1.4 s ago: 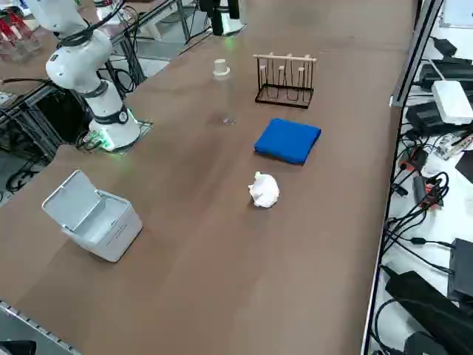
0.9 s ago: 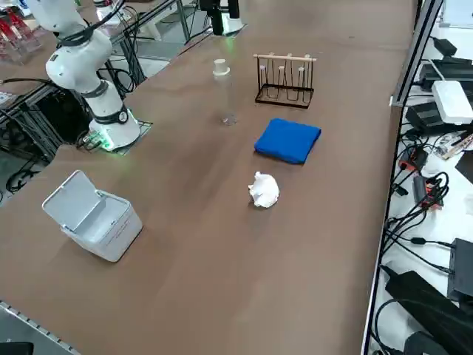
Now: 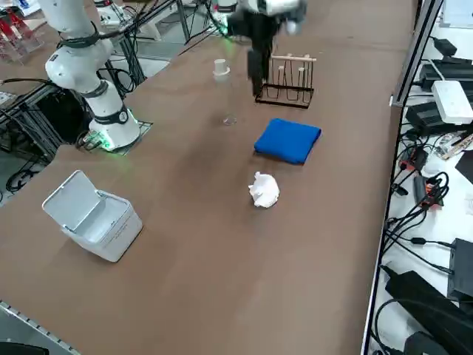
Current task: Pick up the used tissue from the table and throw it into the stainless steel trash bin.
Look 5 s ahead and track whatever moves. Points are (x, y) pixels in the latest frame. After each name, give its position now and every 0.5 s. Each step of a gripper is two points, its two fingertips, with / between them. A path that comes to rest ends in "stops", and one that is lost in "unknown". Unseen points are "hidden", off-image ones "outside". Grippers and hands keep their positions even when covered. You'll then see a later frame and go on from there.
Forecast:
crumpled white tissue: (264, 190) (264, 190) (264, 190) (262, 190) (260, 191) (257, 192) (237, 188) (200, 180) (163, 184) (125, 200) (105, 213)
gripper: (257, 98)/(265, 81) (272, 145)/(270, 126) (274, 174)/(272, 154) (273, 192)/(270, 172) (269, 196)/(267, 182) (266, 195)/(265, 186) (254, 188)/(254, 180) (217, 172)/(218, 164) (165, 187)/(166, 180) (131, 198)/(132, 191) (112, 203)/(114, 195)

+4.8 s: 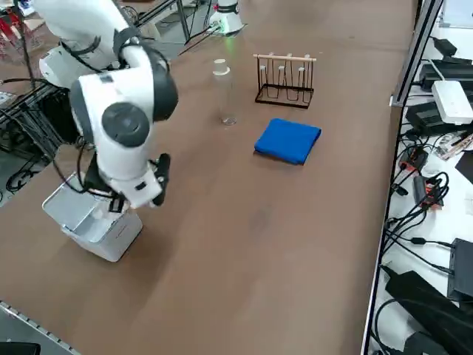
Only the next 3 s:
crumpled white tissue: (106, 208) (104, 218) (103, 228) stops
gripper: (119, 201)/(121, 194) (110, 209)/(114, 191) (107, 212)/(112, 180) (153, 190)/(149, 158) (218, 139)/(208, 112) (250, 91)/(244, 68) (250, 55)/(252, 36)

